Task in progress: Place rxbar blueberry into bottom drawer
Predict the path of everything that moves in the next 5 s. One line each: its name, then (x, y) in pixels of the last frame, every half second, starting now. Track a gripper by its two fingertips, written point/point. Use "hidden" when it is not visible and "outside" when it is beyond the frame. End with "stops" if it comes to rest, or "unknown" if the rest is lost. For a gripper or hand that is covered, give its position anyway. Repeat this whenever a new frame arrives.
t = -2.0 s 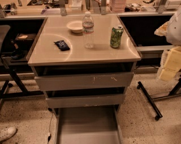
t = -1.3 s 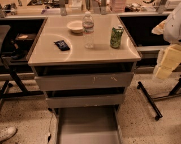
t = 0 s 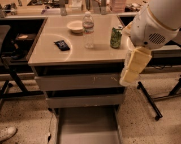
robot gripper: (124, 84)/(120, 32) (89, 85)/(97, 33) (76, 84)/(87, 32) (72, 80)/(84, 31) (64, 70)/(78, 30) (60, 70)/(75, 32) (54, 66)/(71, 31) (52, 59)/(70, 29) (51, 52)/(70, 27) (50, 48)/(69, 25) (51, 46)/(69, 26)

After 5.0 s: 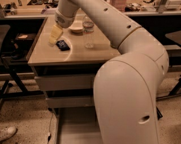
robot gripper: (51, 46)/(69, 26) (50, 47)/(68, 28) (50, 49)/(68, 31) (52, 51)/(70, 36) (53, 53)/(70, 39) (53, 54)/(69, 41) (53, 56)/(69, 43) (56, 53)/(65, 46) (58, 51)/(62, 48) stops

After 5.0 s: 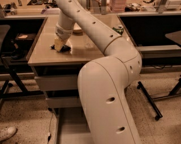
dark blue rxbar blueberry: (61, 48) (62, 51) (65, 56) (64, 66) (65, 75) (67, 85) (68, 91) (69, 95) (71, 106) (72, 113) (71, 118)
robot gripper: (58, 51)/(62, 47) (59, 54)/(64, 51) (61, 60)/(66, 56) (61, 70)/(66, 65) (61, 80)/(66, 75) (62, 90)/(67, 85) (64, 96)/(69, 91) (64, 99)/(69, 95) (66, 109)/(70, 105) (67, 116)/(71, 113) (67, 120)/(71, 118)

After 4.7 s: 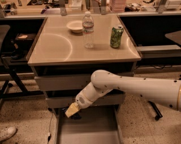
dark blue rxbar blueberry: (72, 113) (71, 121) (71, 127) (71, 131) (72, 130) (75, 130) (77, 130) (78, 129) (80, 129) (82, 129) (82, 130)
robot gripper: (67, 116)/(71, 113) (67, 122)/(71, 120) (68, 128)/(71, 126) (68, 131)/(71, 130) (69, 129)/(72, 129) (72, 129)/(75, 130) (74, 129)/(76, 130) (76, 128)/(78, 129) (77, 128)/(80, 129) (79, 128)/(81, 129) (79, 128)/(82, 129)

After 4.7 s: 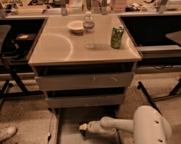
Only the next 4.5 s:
dark blue rxbar blueberry: (83, 129) (82, 130) (81, 132) stops
robot gripper: (80, 128)/(82, 129) (79, 127)/(82, 130) (78, 127)/(81, 130) (77, 127)/(81, 131) (75, 125)/(80, 132) (78, 121)/(82, 128) (81, 117)/(85, 124) (83, 114)/(87, 122) (91, 116)/(94, 123) (121, 127)/(121, 134)

